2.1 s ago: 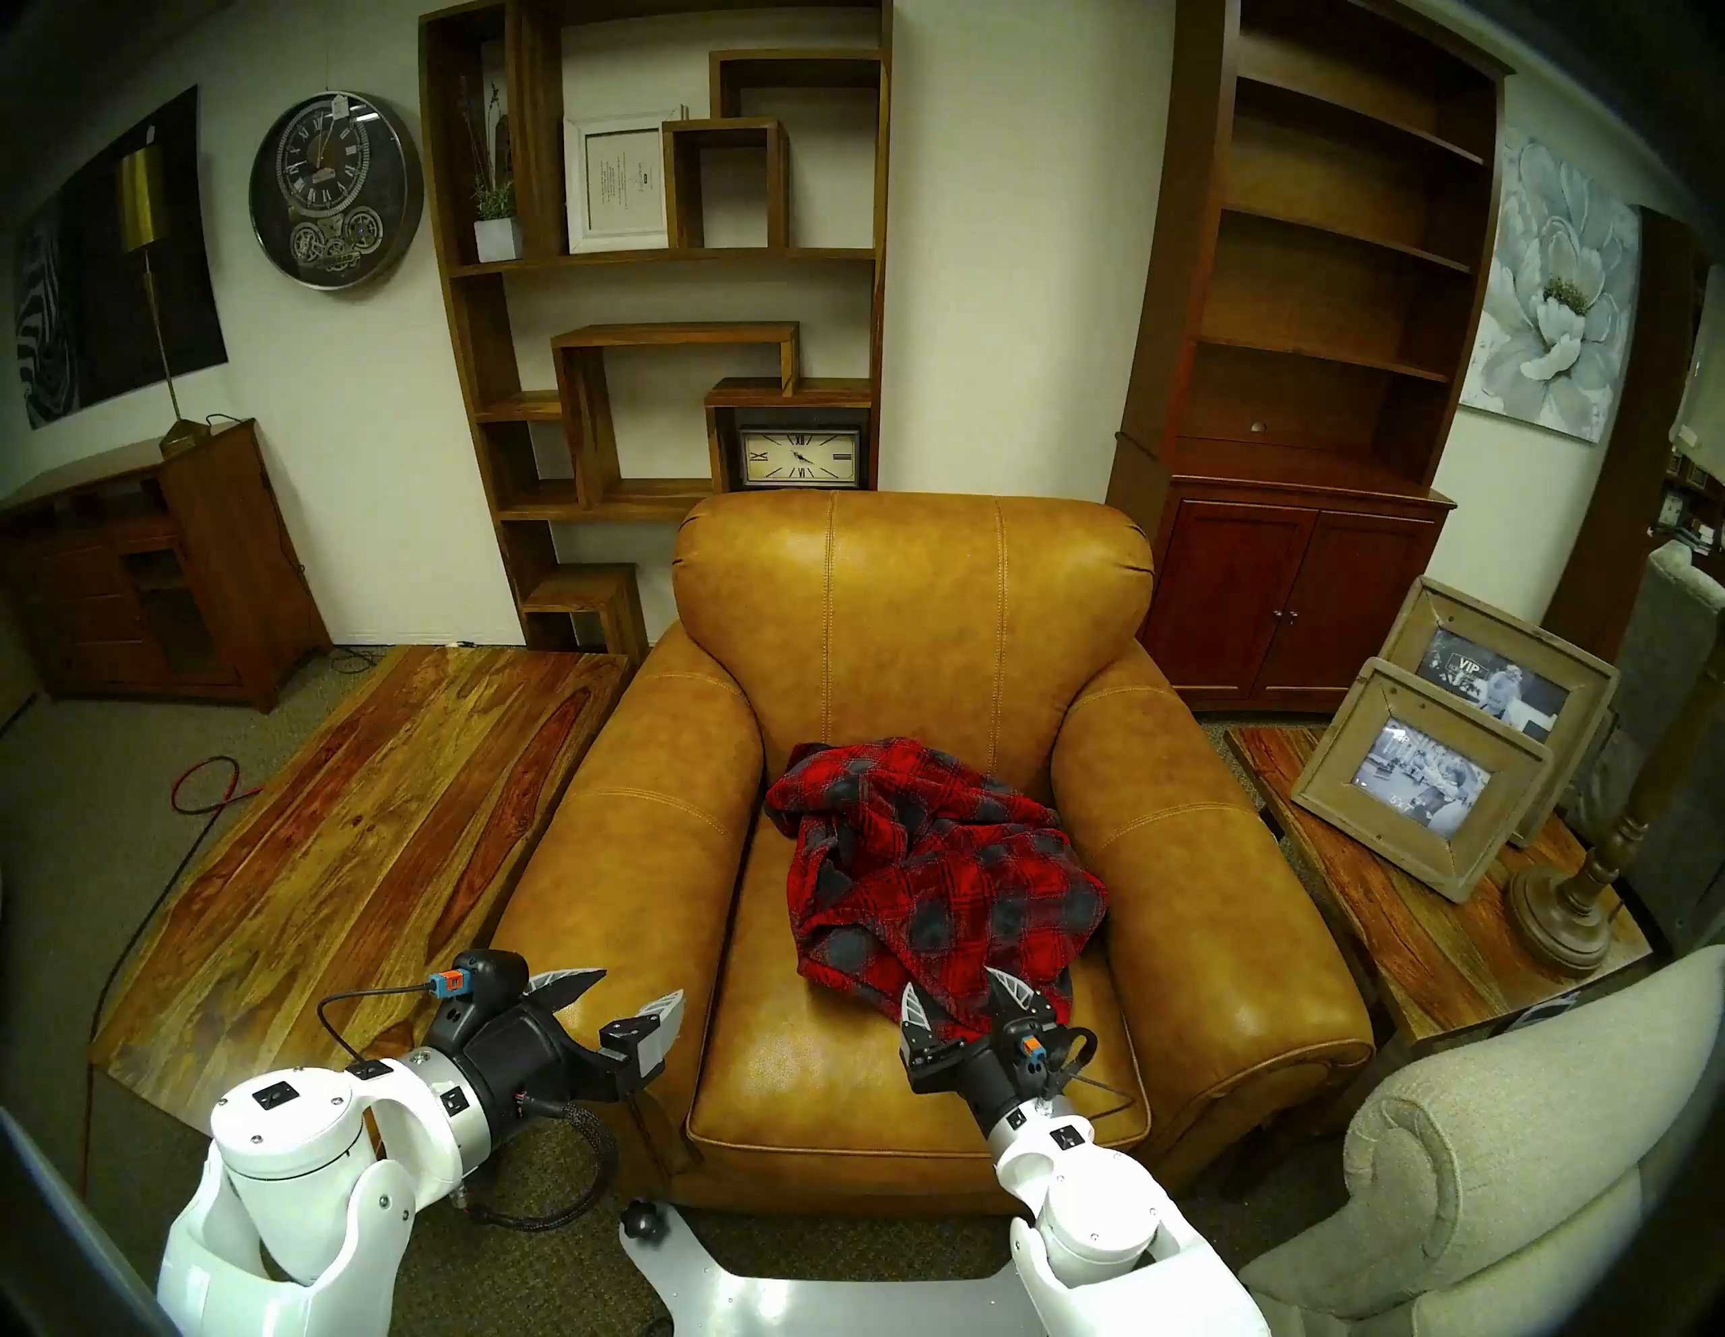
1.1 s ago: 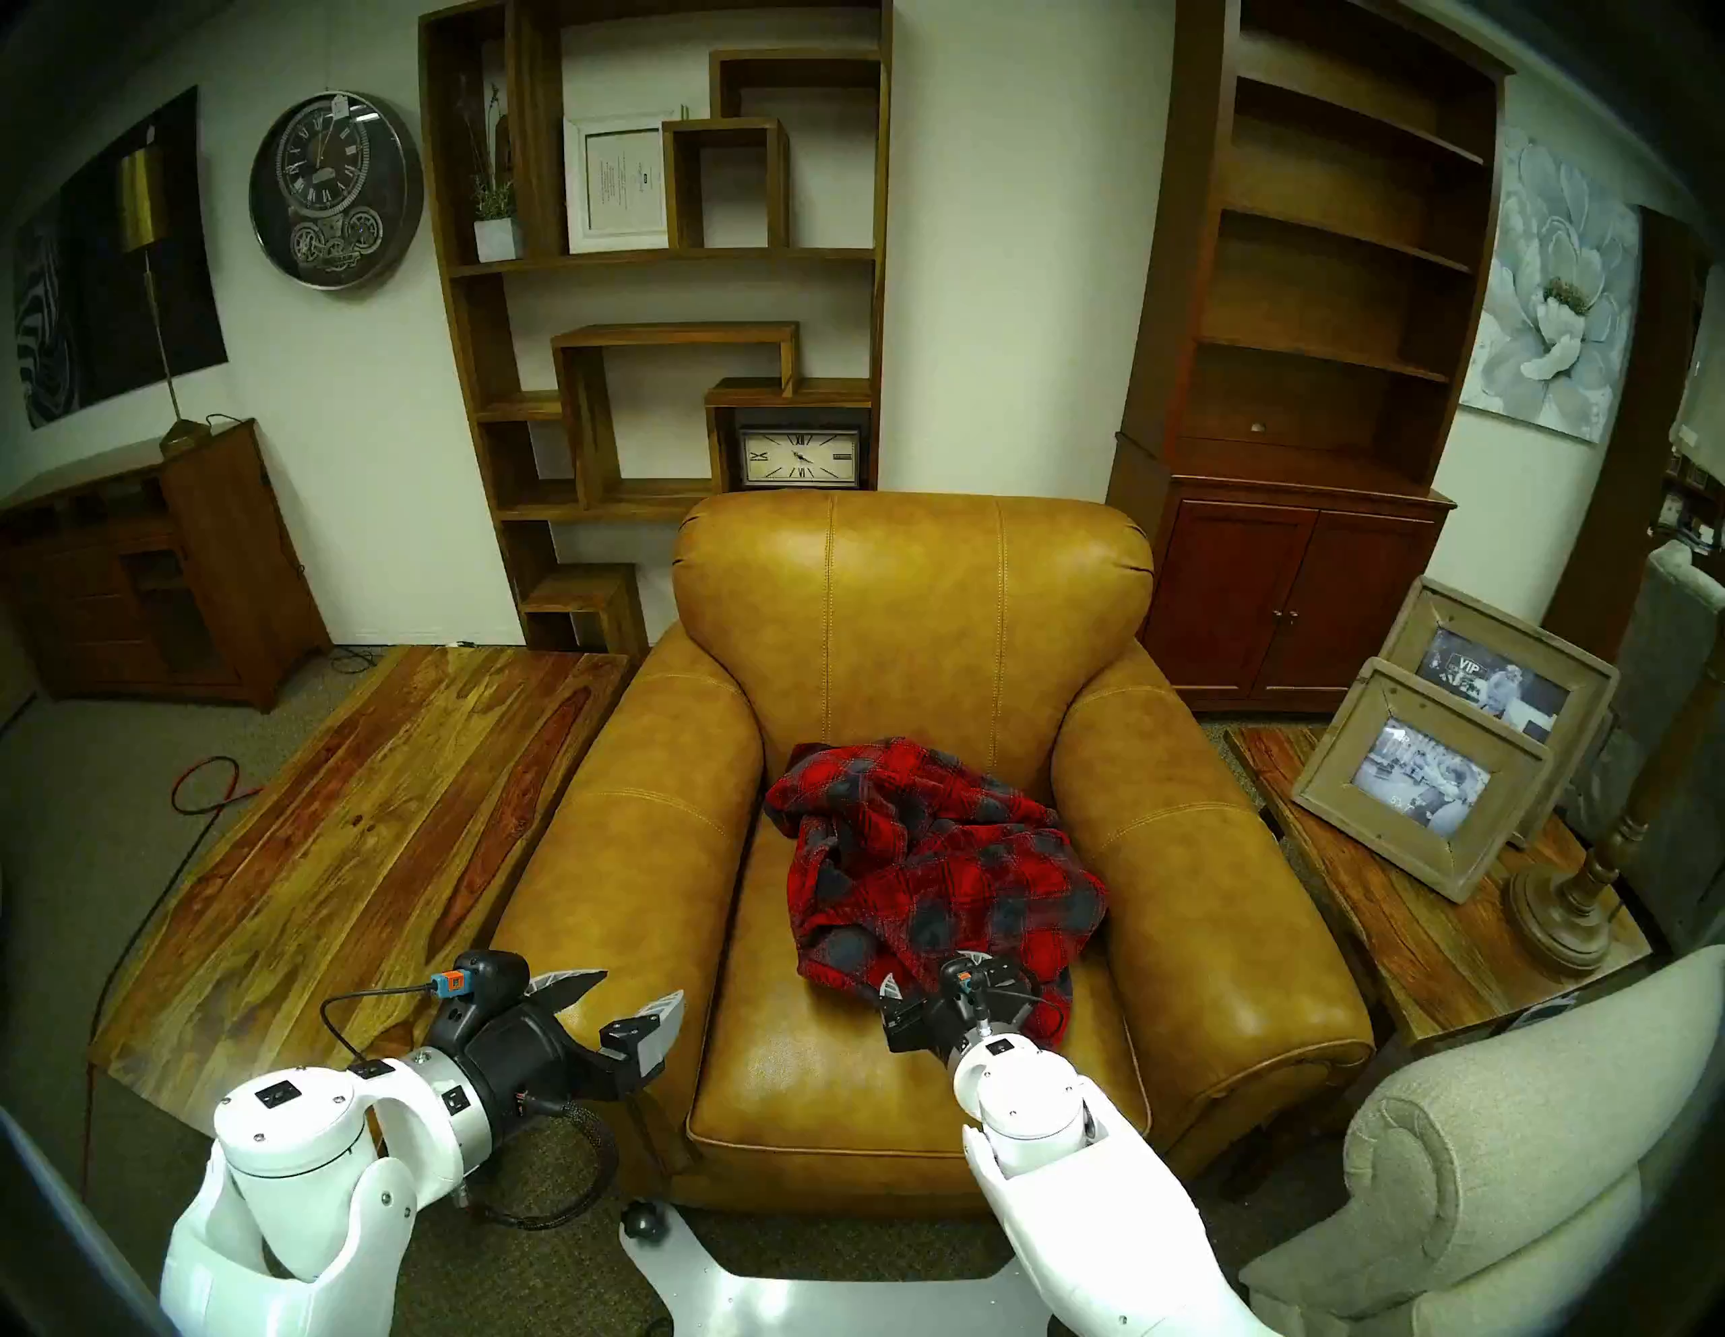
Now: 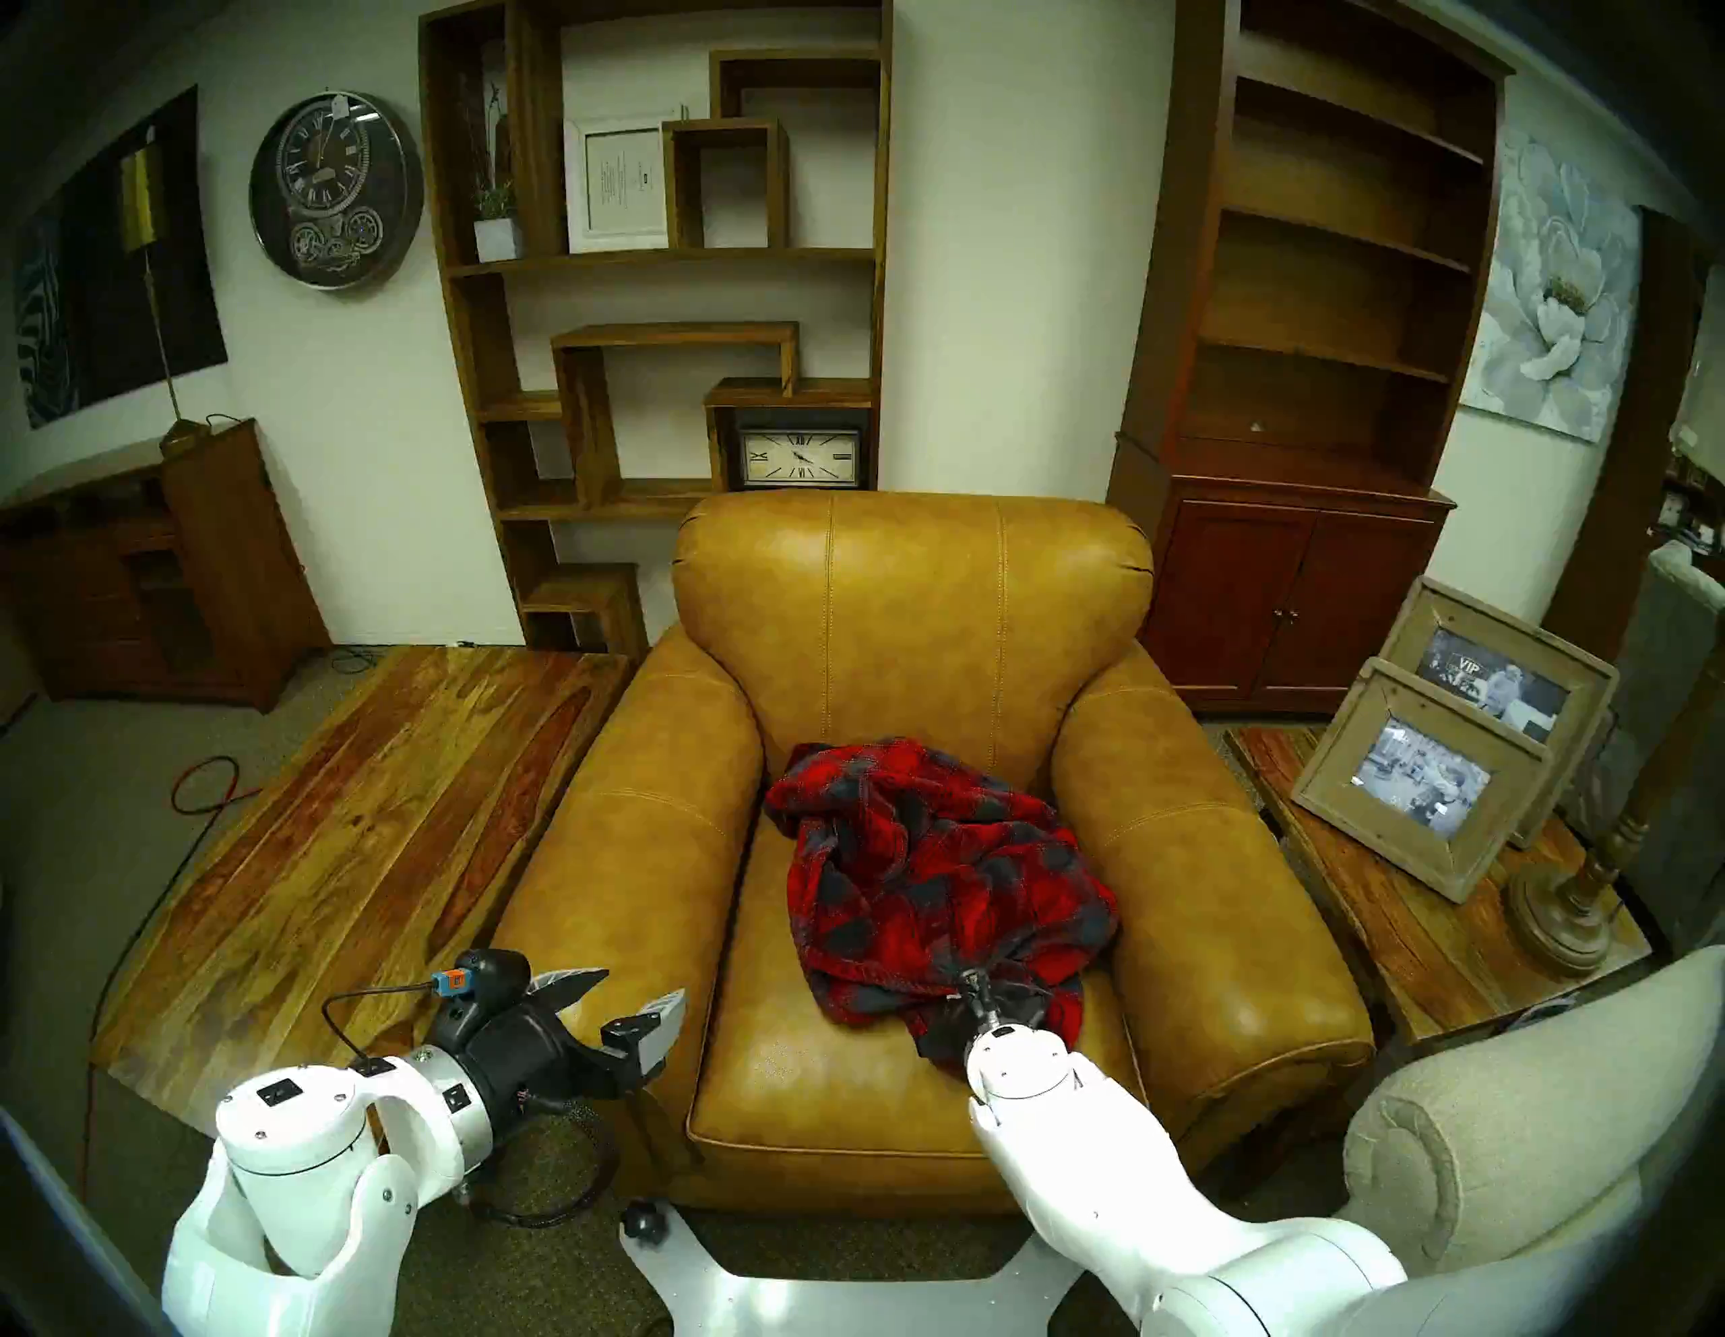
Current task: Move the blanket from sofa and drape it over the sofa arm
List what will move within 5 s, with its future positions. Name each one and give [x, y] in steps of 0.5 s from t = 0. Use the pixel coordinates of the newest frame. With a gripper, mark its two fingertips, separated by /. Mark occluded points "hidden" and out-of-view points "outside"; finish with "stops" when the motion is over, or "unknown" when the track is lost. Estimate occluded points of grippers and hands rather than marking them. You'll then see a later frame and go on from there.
red and black plaid blanket: [938, 890] [961, 842] [1039, 828] [1089, 843] [1143, 851] [1188, 860] [1200, 875] [1201, 883] stops
robot's right gripper: [954, 993]/[951, 994] [1091, 823]/[1089, 823] [1250, 727]/[1248, 727] [1329, 796]/[1327, 796] [1433, 783]/[1430, 783] [1495, 790]/[1493, 790] [1524, 850]/[1523, 850] [1479, 901]/[1477, 902] [1483, 793]/[1446, 822] [1382, 818]/[1352, 857] [1202, 812]/[1180, 863]

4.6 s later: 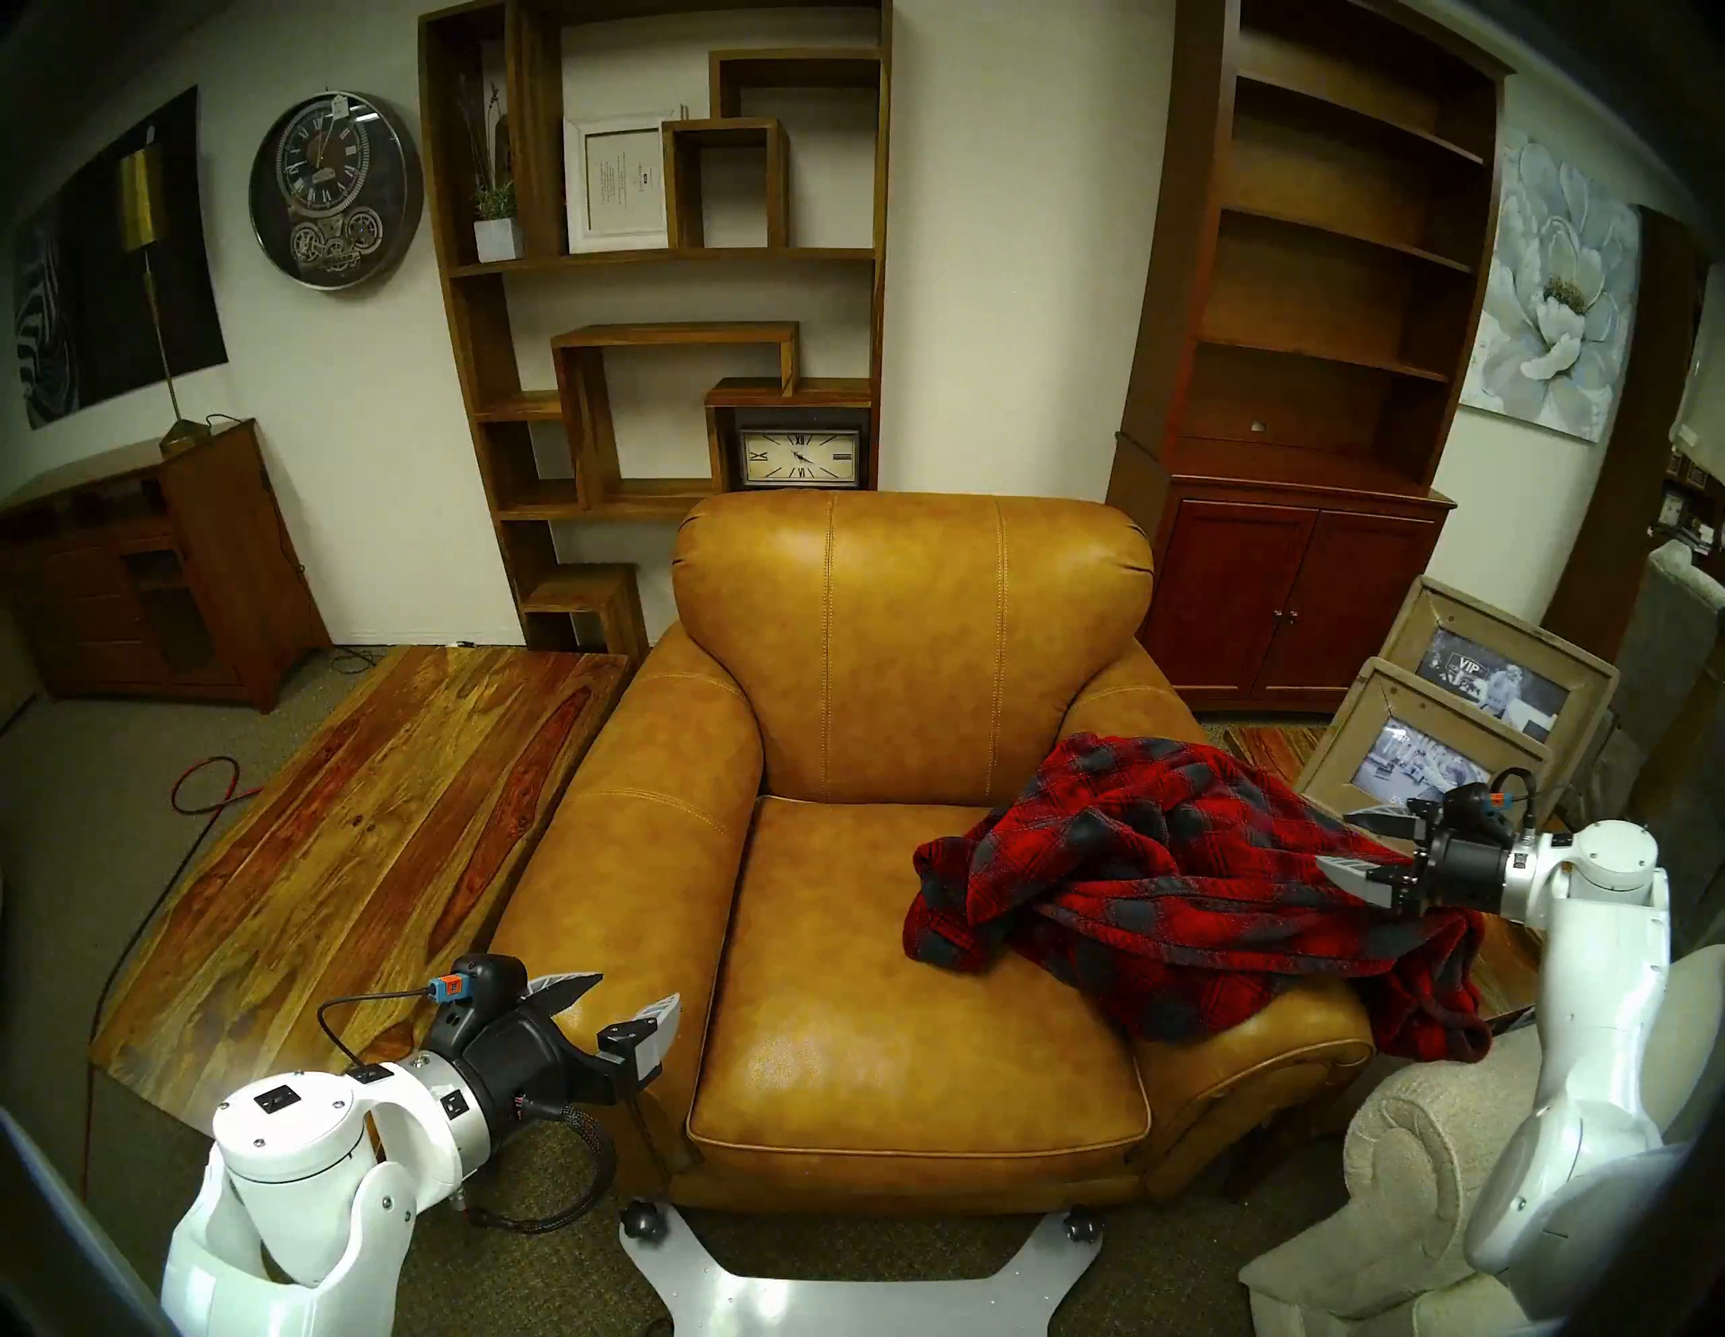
red and black plaid blanket: [1189, 887] [1189, 887] [1189, 887] [1189, 887] [1189, 887] [1189, 886] [1189, 884] [1194, 876] [1204, 857] stops
robot's right gripper: [1350, 819]/[1322, 860] [1176, 815]/[1156, 868] [1015, 846]/[995, 906] [956, 868]/[938, 933] [1017, 870]/[1006, 934] [1007, 868]/[1004, 931] [1014, 897]/[1014, 900] [1107, 781]/[1106, 783] [1259, 659]/[1258, 661] [1382, 659]/[1381, 661] [1386, 701]/[1367, 731]

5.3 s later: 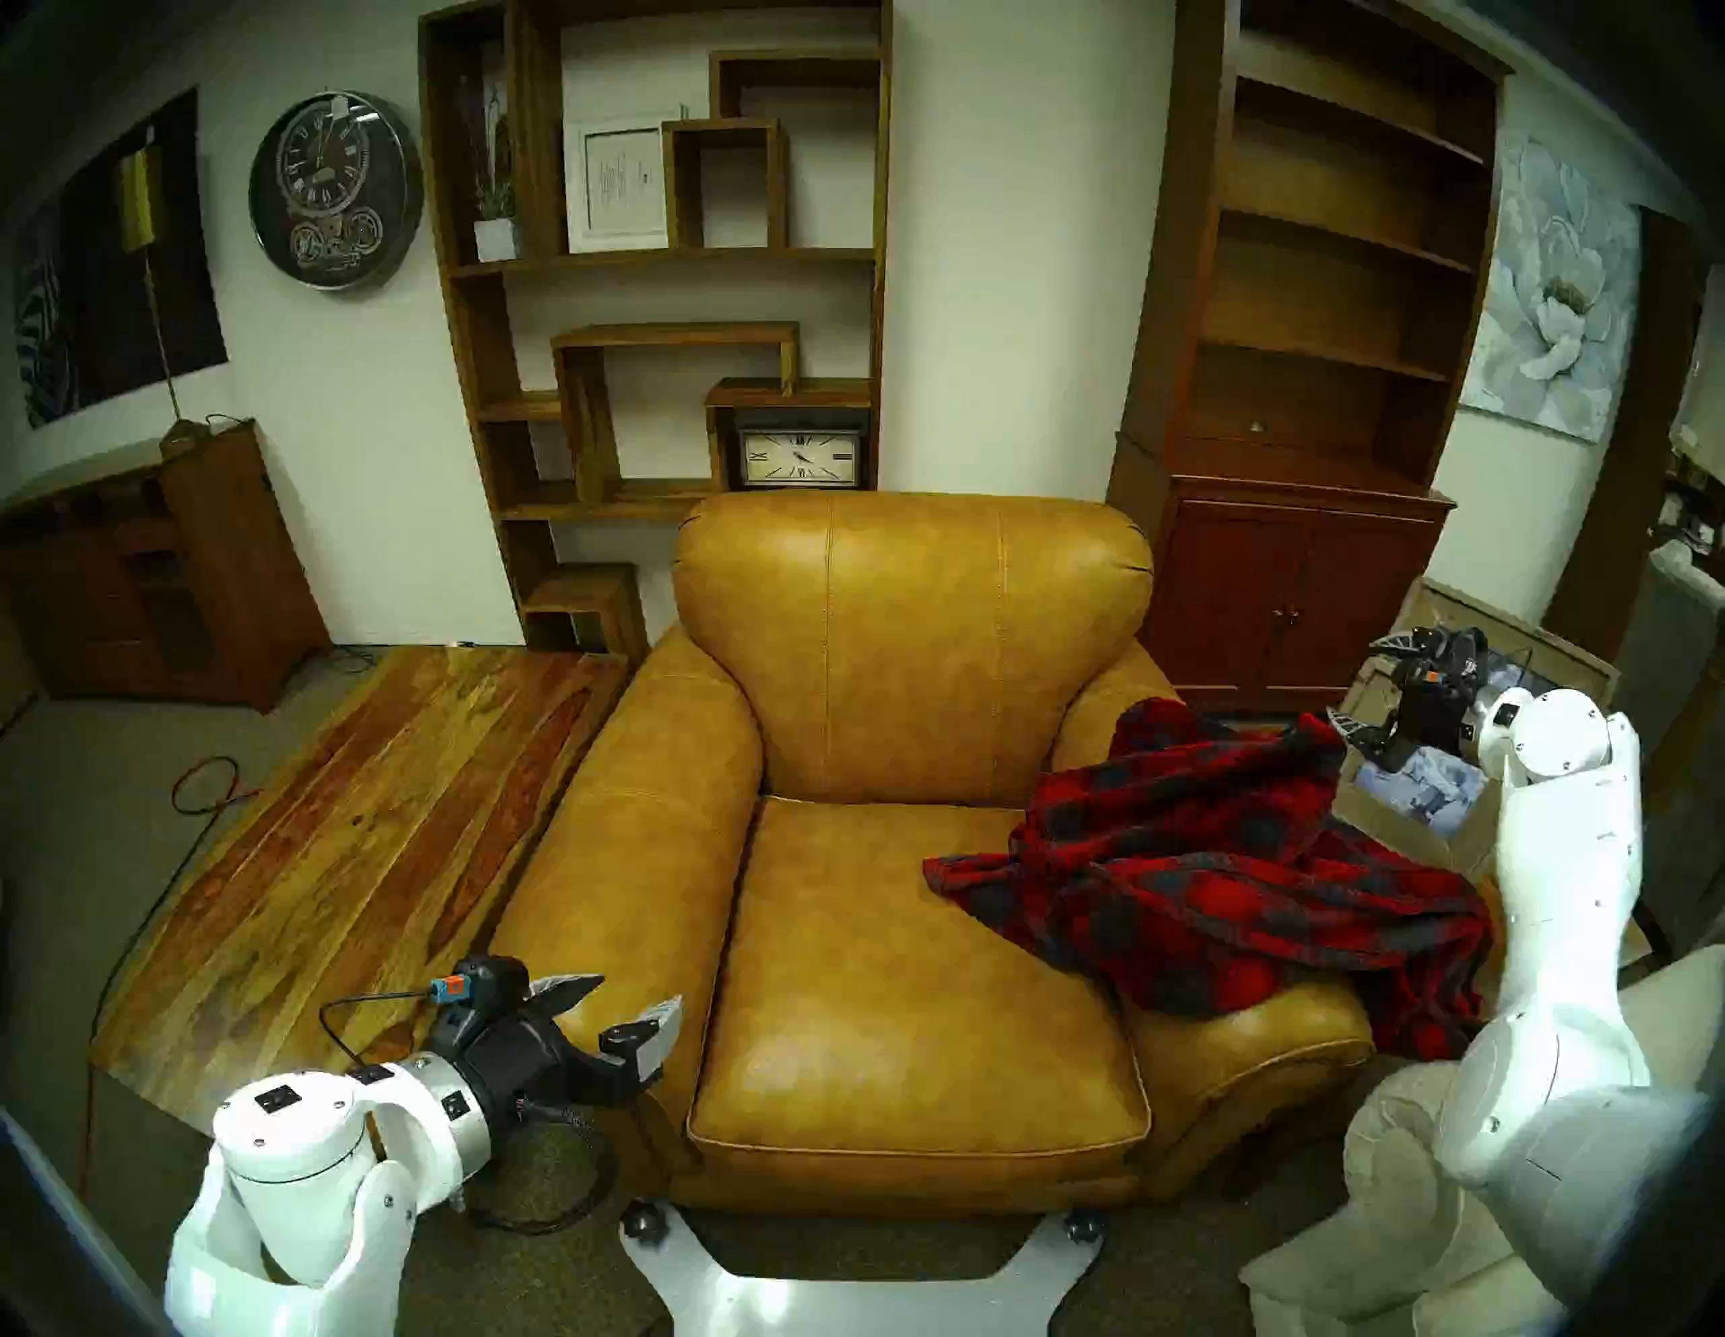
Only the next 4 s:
robot's right gripper: [1376, 648]/[1337, 709] [1192, 753]/[1162, 813] [1025, 910]/[997, 966] [978, 966]/[937, 1005] [1049, 994]/[1001, 1016] [1104, 977]/[1054, 996] [1086, 962]/[1033, 983] [1122, 967]/[1058, 978] [1152, 1025]/[1080, 1022]

